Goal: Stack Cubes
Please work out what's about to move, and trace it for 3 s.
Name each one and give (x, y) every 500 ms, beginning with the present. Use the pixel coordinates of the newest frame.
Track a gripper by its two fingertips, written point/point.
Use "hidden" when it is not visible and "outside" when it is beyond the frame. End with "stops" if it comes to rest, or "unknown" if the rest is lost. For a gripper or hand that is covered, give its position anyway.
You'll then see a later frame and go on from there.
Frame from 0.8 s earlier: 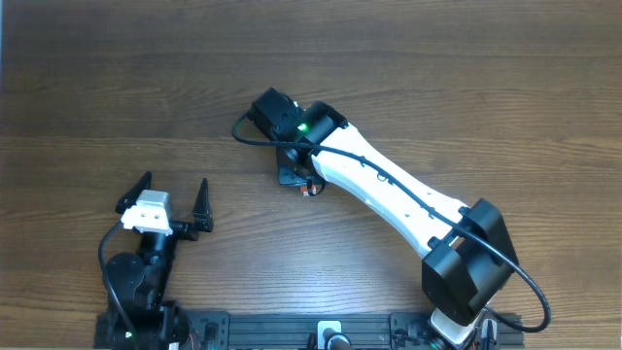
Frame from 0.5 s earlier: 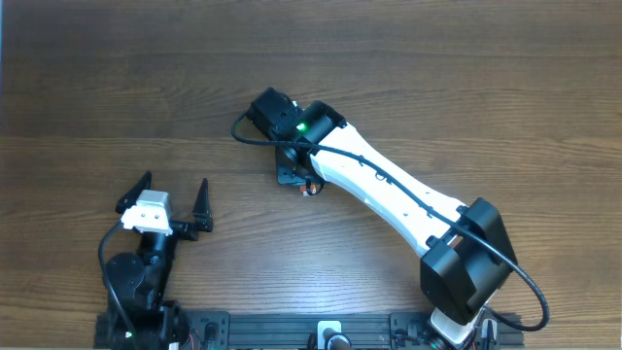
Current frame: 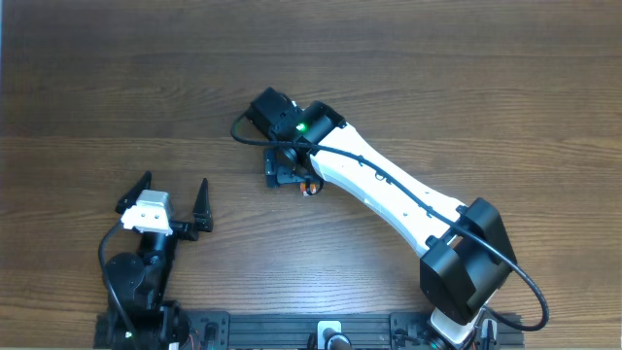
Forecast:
robot's right gripper: (283, 174)/(331, 169) (331, 81)/(385, 80) (458, 110)/(518, 121) (442, 164)/(497, 170) (427, 179)/(480, 179) stops

